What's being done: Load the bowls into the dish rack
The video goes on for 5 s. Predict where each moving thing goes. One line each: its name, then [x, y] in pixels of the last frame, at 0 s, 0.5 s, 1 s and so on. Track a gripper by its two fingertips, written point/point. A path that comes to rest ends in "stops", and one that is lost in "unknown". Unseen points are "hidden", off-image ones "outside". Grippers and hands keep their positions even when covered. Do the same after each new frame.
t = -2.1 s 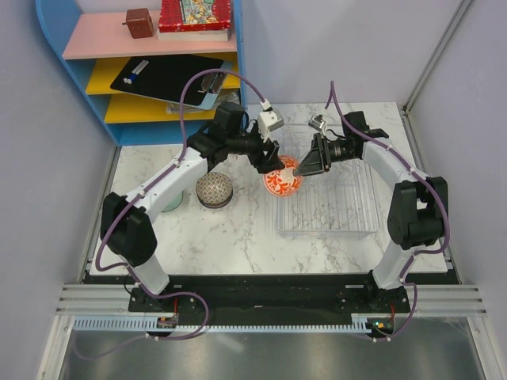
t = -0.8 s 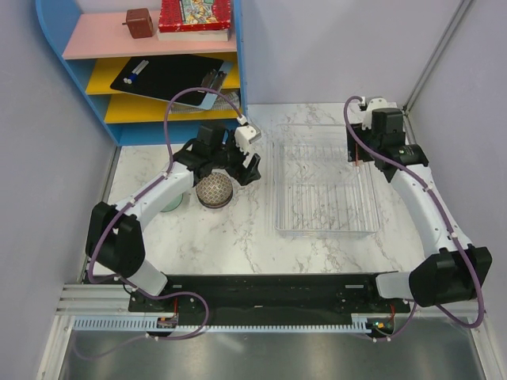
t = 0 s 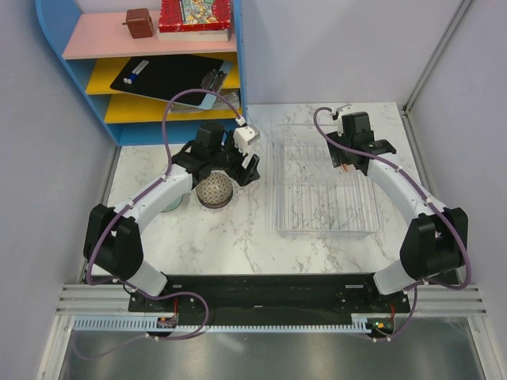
orange and white patterned bowl: [348, 157] [344, 158] [343, 158] [340, 162] [339, 162] [339, 162] [339, 162] [339, 162] [324, 162] [315, 162] [314, 161]
clear wire dish rack: [326, 180] [326, 180] [326, 180] [326, 180] [326, 180] [326, 180] [326, 180] [326, 180] [310, 180] [302, 179] [302, 179]
robot's left gripper: [245, 159]/[259, 176] [245, 160]/[259, 176] [245, 160]/[259, 176] [244, 159]/[258, 176] [241, 158]/[256, 175] [221, 153]/[239, 168] [160, 173]/[183, 181] [139, 191]/[164, 196] [139, 192]/[164, 198] [140, 194]/[165, 200] [141, 197]/[165, 203]
robot's right gripper: [338, 158]/[359, 151] [333, 158]/[353, 151] [331, 160]/[350, 152] [329, 165]/[348, 157] [328, 168]/[351, 158] [339, 152]/[367, 142] [369, 159]/[397, 152] [370, 170]/[396, 162] [352, 173]/[378, 166] [345, 171]/[371, 167] [341, 151]/[368, 146]

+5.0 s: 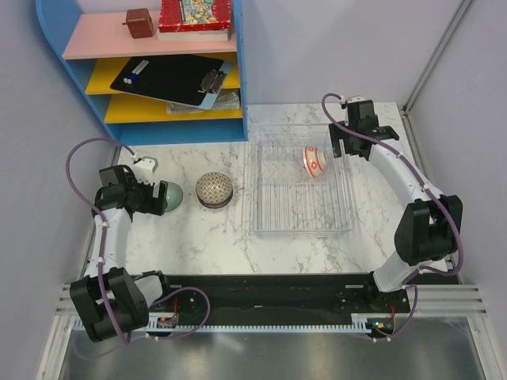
pale green bowl: [166, 197] [166, 197] [167, 197] [173, 196] [181, 179] [240, 174] [268, 169] [272, 170] [272, 168] stops
robot's left gripper: [141, 198]/[165, 204] [142, 200]/[165, 205] [153, 197]/[164, 200] [163, 195]/[163, 195] [174, 167]/[174, 167] [239, 162]/[239, 162] [270, 157]/[270, 157] [273, 158]/[273, 158] [273, 157]/[273, 157] [272, 156]/[272, 156] [272, 152]/[276, 159]
robot's right gripper: [341, 151]/[368, 145] [341, 148]/[370, 142] [338, 152]/[366, 145] [334, 155]/[361, 147] [306, 155]/[326, 149] [290, 149]/[299, 148] [287, 160]/[293, 164] [283, 166]/[286, 169] stops

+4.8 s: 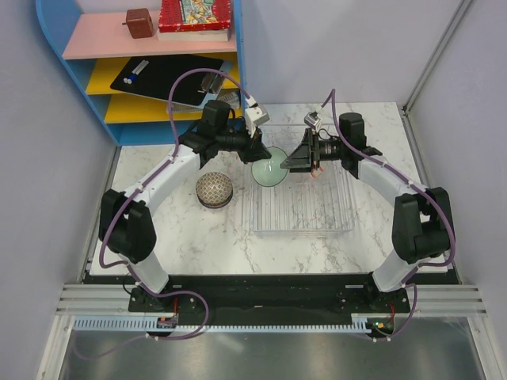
pale green bowl: [270, 166] [272, 165] [286, 149] [287, 143] hidden hidden hidden hidden hidden [272, 162] [272, 162]
robot's left gripper: [271, 154]/[272, 156] [266, 146]/[277, 165] [189, 132]/[209, 142] [140, 170]/[161, 168] [143, 173]/[164, 174] [144, 173]/[165, 174] [144, 173]/[165, 175] [145, 173]/[166, 175] [145, 173]/[166, 175] [147, 173]/[167, 175] [190, 173]/[209, 182]
robot's right gripper: [281, 166]/[283, 170] [283, 164]/[287, 168] [289, 153]/[300, 156] [286, 140]/[305, 137] [272, 156]/[291, 147] [268, 159]/[286, 149] [264, 162]/[282, 153] [264, 164]/[281, 156] [258, 169]/[280, 156] [257, 170]/[277, 153] [288, 154]/[311, 133]

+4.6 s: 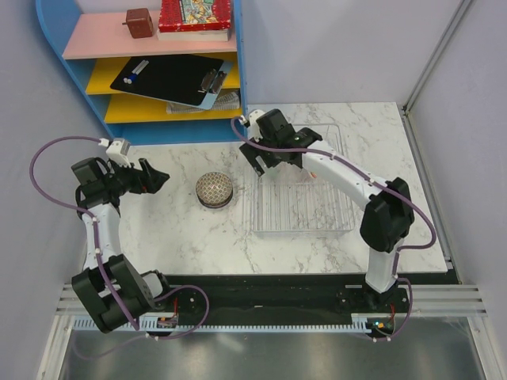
orange and white patterned bowl: [314, 161] [314, 161] [314, 161] [314, 161] [314, 161] [314, 161] [315, 152] [314, 144] [312, 138] stops
pale green bowl: [272, 162] [272, 162] [272, 162] [272, 162] [272, 162] [272, 162] [272, 153] [271, 145] [271, 139] stops
clear wire dish rack: [302, 179] [302, 179] [302, 179] [302, 179] [302, 179] [302, 179] [301, 172] [300, 163] [299, 156] stops
robot's left gripper: [148, 173]/[168, 175] [191, 173]/[210, 182] [193, 173]/[210, 181] [193, 174]/[209, 182] [191, 175]/[207, 183] [188, 180]/[204, 189] [188, 180]/[204, 188] [188, 182]/[204, 191] [187, 183]/[204, 191] [188, 182]/[204, 191] [191, 171]/[207, 180]
robot's right gripper: [257, 168]/[277, 151] [293, 155]/[316, 134] [332, 184]/[357, 162] [322, 201]/[342, 180] [309, 232]/[315, 205] [301, 236]/[305, 210] [302, 224]/[309, 198] [299, 207]/[306, 182] [297, 201]/[304, 175] [311, 171]/[331, 146] [349, 142]/[381, 131]

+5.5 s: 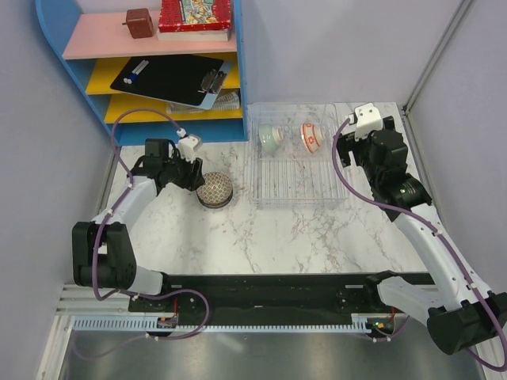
brown lattice-patterned bowl: [214, 188] [214, 189] [213, 190] [215, 177] [237, 168] [255, 169] [260, 168] [260, 166] [258, 167] [273, 166] [303, 162]
robot's left gripper: [194, 176]/[205, 181] [199, 182]/[203, 184] [203, 181]/[203, 181] [202, 165]/[202, 165] [233, 157]/[233, 157] [255, 155]/[255, 155] [255, 151]/[255, 151] [255, 150]/[255, 150] [254, 143]/[261, 155] [229, 130]/[244, 148] [172, 161]/[191, 168]
robot's right gripper: [346, 143]/[378, 132] [345, 144]/[377, 132] [345, 144]/[377, 133] [323, 146]/[351, 133] [278, 162]/[291, 156] [271, 165]/[276, 163] [271, 168]/[274, 167] [272, 167]/[274, 167] [270, 168]/[272, 169] [279, 164]/[285, 166] [303, 164]/[320, 158]

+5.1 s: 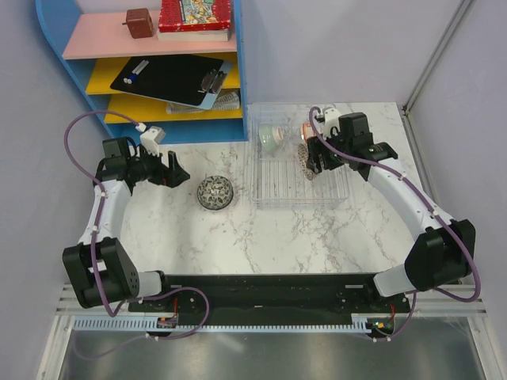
brown lattice-patterned bowl: [311, 161] [314, 165] [318, 165] [322, 165] [320, 165] [316, 169] hidden hidden hidden [317, 172] [317, 172]
robot's left gripper: [170, 169]/[189, 175] [172, 172]/[191, 179] [173, 172]/[191, 180] [173, 172]/[191, 179] [173, 171]/[191, 179] [173, 171]/[191, 179] [173, 172]/[191, 180] [173, 174]/[192, 181] [173, 173]/[191, 181] [173, 175]/[192, 184] [195, 179]/[210, 190]
robot's right gripper: [307, 165]/[325, 157] [310, 173]/[326, 160] [315, 172]/[328, 156] [318, 176]/[326, 160] [317, 178]/[326, 156] [314, 181]/[323, 158] [317, 184]/[325, 160] [312, 178]/[322, 155] [311, 171]/[323, 149] [298, 162]/[317, 140] [306, 174]/[326, 149]

